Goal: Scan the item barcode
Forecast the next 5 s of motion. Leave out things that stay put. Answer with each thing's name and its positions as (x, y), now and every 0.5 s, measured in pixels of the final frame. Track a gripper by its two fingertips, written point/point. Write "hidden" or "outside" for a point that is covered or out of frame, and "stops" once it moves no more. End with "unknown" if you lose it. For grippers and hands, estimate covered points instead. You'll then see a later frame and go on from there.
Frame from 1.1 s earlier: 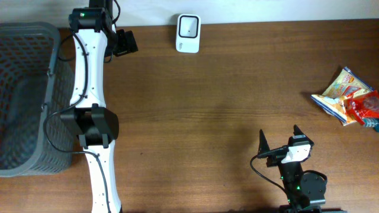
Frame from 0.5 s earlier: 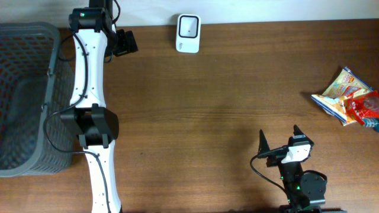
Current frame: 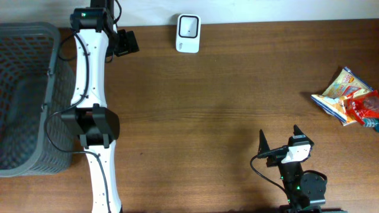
robot's left gripper: (109, 59)/(135, 51) (138, 57)/(167, 55) (107, 41)/(145, 37) (109, 69)/(144, 63) (96, 126)/(131, 119) (109, 135)/(139, 131) (108, 137)/(137, 135) (100, 136)/(131, 133) (99, 135)/(131, 134) (92, 137)/(124, 133) (92, 136)/(124, 133)

